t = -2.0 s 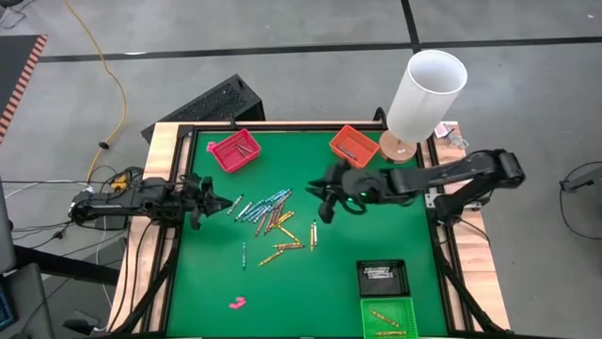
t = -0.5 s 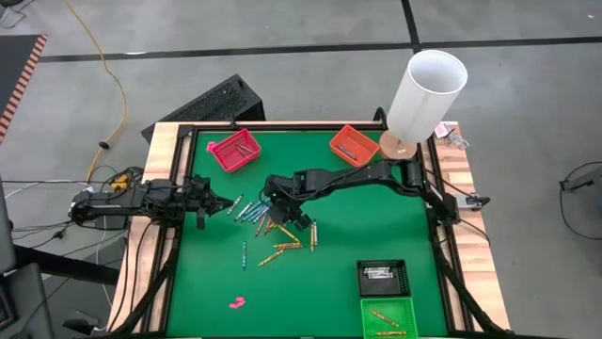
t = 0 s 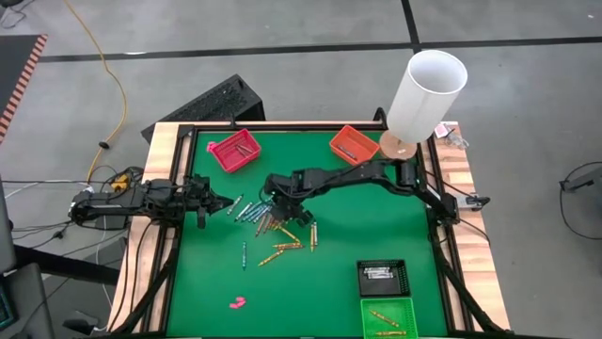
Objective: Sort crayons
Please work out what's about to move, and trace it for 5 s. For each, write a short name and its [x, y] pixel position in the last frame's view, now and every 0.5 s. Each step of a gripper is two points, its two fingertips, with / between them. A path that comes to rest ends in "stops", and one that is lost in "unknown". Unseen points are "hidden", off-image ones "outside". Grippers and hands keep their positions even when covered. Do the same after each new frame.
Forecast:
brown crayon: [278, 213] [277, 213] hidden hidden hidden hidden hidden [245, 150] stops
robot's right gripper: [283, 216]/[276, 209] [284, 214]/[281, 210] [284, 211]/[284, 211] [275, 205]/[275, 205] [248, 155]/[248, 155] [239, 147]/[239, 147] [243, 139]/[243, 138] [240, 144]/[242, 139] [236, 180]/[235, 175] [234, 195]/[233, 190] [236, 201]/[236, 195]

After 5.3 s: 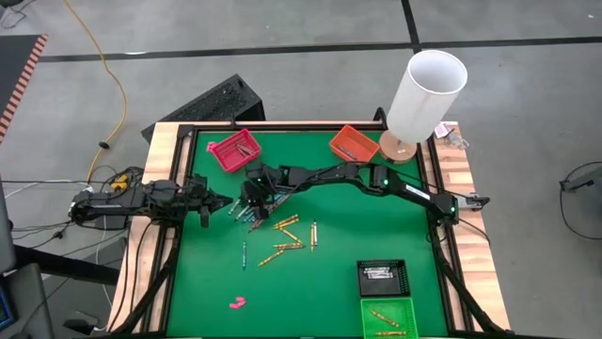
white crayon: [235, 204] [251, 216] [251, 216] [251, 216] [251, 216] [259, 214] [264, 213] hidden hidden hidden hidden
robot's right gripper: [242, 205]/[241, 200] [243, 207]/[242, 201] [250, 192]/[251, 186] [250, 197]/[254, 193] [249, 194]/[254, 191] [251, 200]/[255, 197] [256, 200]/[256, 200] [252, 180]/[252, 180] [293, 195]/[293, 195] [325, 254]/[325, 254] [357, 260]/[357, 260]

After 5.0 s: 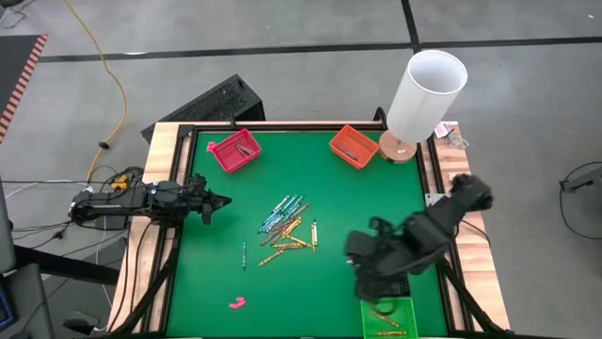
robot's right gripper: [357, 260]/[357, 260] [394, 261]/[394, 261] [380, 282]/[380, 282] [381, 285]/[381, 285] [376, 279]/[377, 275] [341, 255]/[343, 249] [316, 226]/[320, 223] [313, 229]/[317, 226] [317, 230]/[322, 226] [317, 228]/[320, 224] [320, 235]/[324, 231]

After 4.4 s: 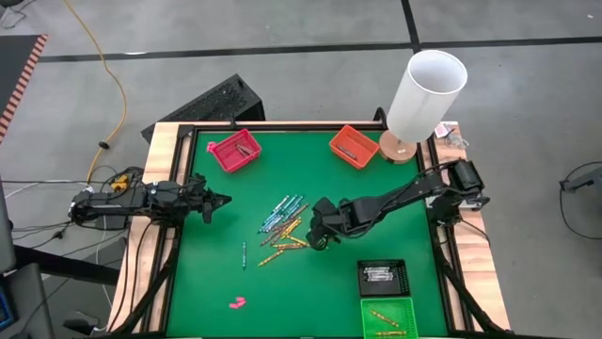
white crayon: hidden hidden [315, 241] hidden hidden [319, 241] [341, 241] hidden hidden hidden hidden
robot's right gripper: [316, 227]/[320, 223] [318, 236]/[321, 231] [321, 235]/[325, 230] [315, 235]/[319, 230] [317, 237]/[320, 233] [319, 235]/[320, 235] [337, 238]/[337, 238] [379, 277]/[379, 277] [380, 283]/[380, 282] [378, 287]/[379, 280] [353, 269]/[356, 262]

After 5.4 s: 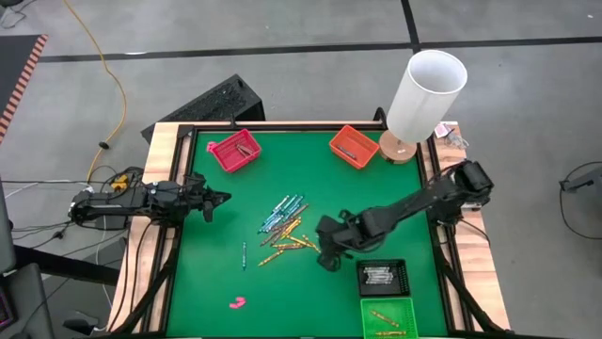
yellow crayon: [312, 245] hidden hidden hidden hidden hidden hidden hidden [380, 305] stops
robot's right gripper: [321, 247]/[324, 241] [307, 244]/[310, 238] [307, 243]/[310, 237] [308, 243]/[311, 239] [310, 239]/[311, 239] [335, 265]/[335, 265] [373, 316]/[373, 316] [381, 322]/[382, 319] [380, 322]/[381, 314] [339, 267]/[341, 261] [300, 245]/[302, 239]

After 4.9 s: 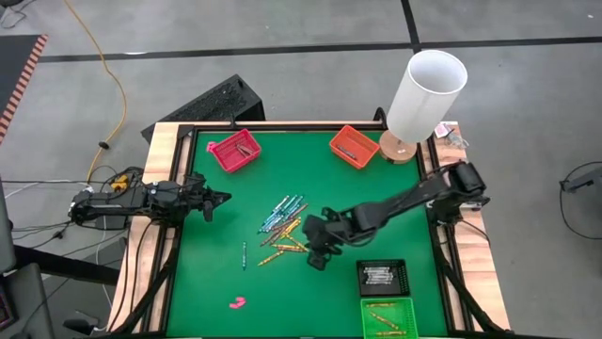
yellow crayon: [297, 243] [297, 243] [297, 243] [297, 243] [297, 242] [309, 245] [321, 247] [340, 261] [375, 304] hidden hidden
robot's right gripper: [306, 246]/[308, 241] [292, 244]/[294, 239] [293, 243]/[295, 238] [294, 242]/[296, 237] [294, 243]/[296, 237] [299, 238]/[299, 237] [301, 230]/[301, 230] [337, 262]/[337, 262] [378, 314]/[378, 314] [383, 323]/[383, 323] [382, 327]/[384, 321]

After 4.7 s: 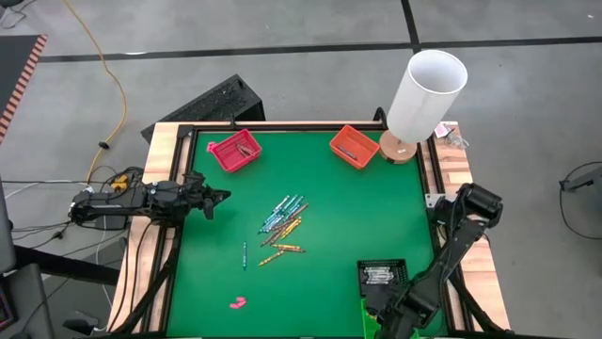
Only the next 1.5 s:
robot's right gripper: [381, 323]/[381, 321] [383, 332]/[384, 325] [339, 267]/[340, 259] [300, 231]/[298, 224]

